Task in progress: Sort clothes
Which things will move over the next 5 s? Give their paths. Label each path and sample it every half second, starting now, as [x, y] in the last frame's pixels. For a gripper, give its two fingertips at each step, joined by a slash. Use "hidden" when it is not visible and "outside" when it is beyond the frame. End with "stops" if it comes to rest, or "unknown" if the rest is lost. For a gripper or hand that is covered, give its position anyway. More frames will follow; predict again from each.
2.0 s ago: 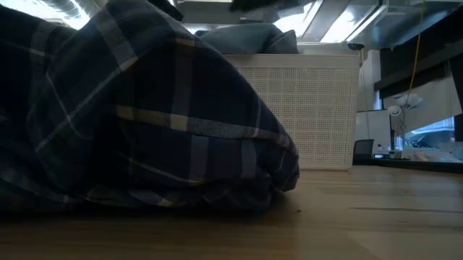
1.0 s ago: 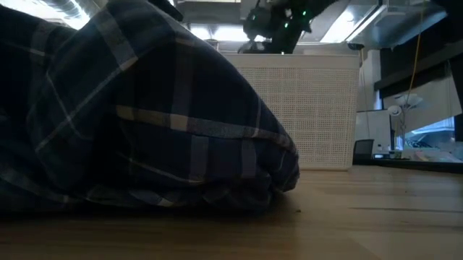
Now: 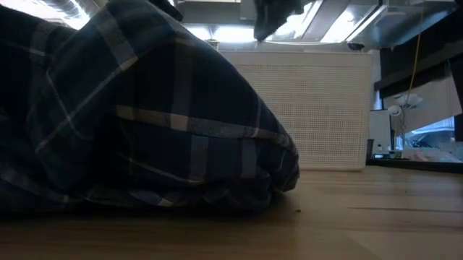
dark blue plaid garment: [130, 119] [130, 119] [130, 119] [130, 119] [130, 119] [114, 113] [99, 107] [94, 100] [90, 90] [88, 90] [84, 90]
left gripper: [182, 17]/[180, 21] [182, 17]/[180, 21] [141, 25]/[130, 36] [116, 61]/[83, 76] [98, 123]/[54, 141] [91, 88]/[64, 101] [85, 54]/[74, 62] [77, 21]/[70, 28] outside outside outside
right gripper: [256, 39]/[260, 42] outside [277, 111]/[315, 134] [288, 109]/[335, 134] [255, 133]/[279, 179] [200, 92]/[214, 121] [145, 51]/[150, 64] [122, 17]/[127, 25] outside outside outside

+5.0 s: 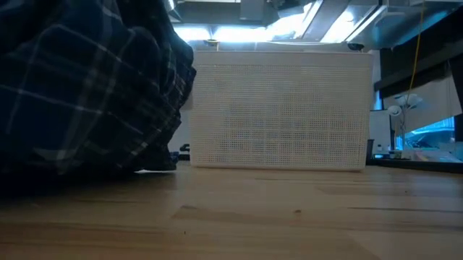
dark blue plaid garment: [84, 90] [84, 90] [86, 96] [83, 114] [78, 132] [71, 131] [69, 129] [73, 126] [78, 124] [88, 121] [99, 117]
left gripper: outside outside outside outside [114, 90]/[103, 101] [91, 65]/[74, 71] [47, 83]/[33, 87] [39, 77]/[27, 83] [36, 70]/[24, 77] [51, 61]/[37, 66] [67, 52]/[50, 54]
right gripper: outside outside outside outside [63, 162]/[70, 172] [58, 148]/[69, 165] [54, 148]/[69, 162] [50, 136]/[62, 149] [50, 127]/[59, 139] [63, 131]/[72, 141] [75, 135]/[85, 143]

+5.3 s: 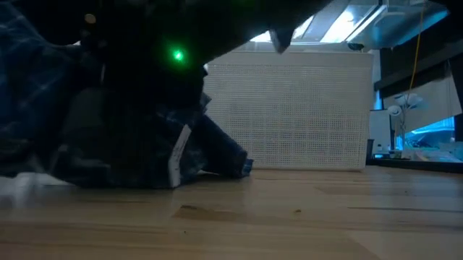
dark blue plaid garment: [105, 116] [137, 61] [229, 20] [279, 7] [266, 36] [268, 47] [267, 41] [272, 43] [273, 57] [272, 74] [272, 69]
left gripper: [76, 47]/[58, 47] outside outside outside outside outside [135, 1]/[106, 17] [133, 10]/[104, 29] [133, 24]/[102, 44] [135, 39]/[101, 59] [133, 37]/[100, 60]
right gripper: [83, 137]/[93, 144] [123, 40]/[132, 45] outside outside [255, 30]/[264, 32] [262, 29]/[270, 30] outside [276, 6]/[291, 7] [280, 40]/[294, 41] [284, 83]/[298, 83] [287, 16]/[299, 10]

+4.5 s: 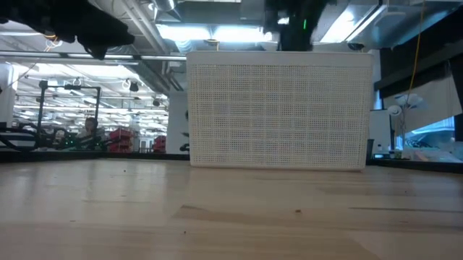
left gripper: [135, 39]/[101, 59] [133, 37]/[100, 60] [131, 30]/[99, 55] [129, 28]/[99, 55] [124, 34]/[94, 61] [119, 39]/[89, 67] [110, 44]/[86, 73] [101, 49]/[82, 80] [112, 52]/[89, 79] [125, 62]/[94, 84] [126, 63]/[94, 84]
right gripper: [284, 83]/[298, 83] [287, 16]/[299, 10] [287, 10]/[302, 11] [328, 16]/[352, 35] [346, 23]/[364, 45] [364, 30]/[375, 56] [360, 52]/[366, 68] [352, 77]/[352, 80] stops

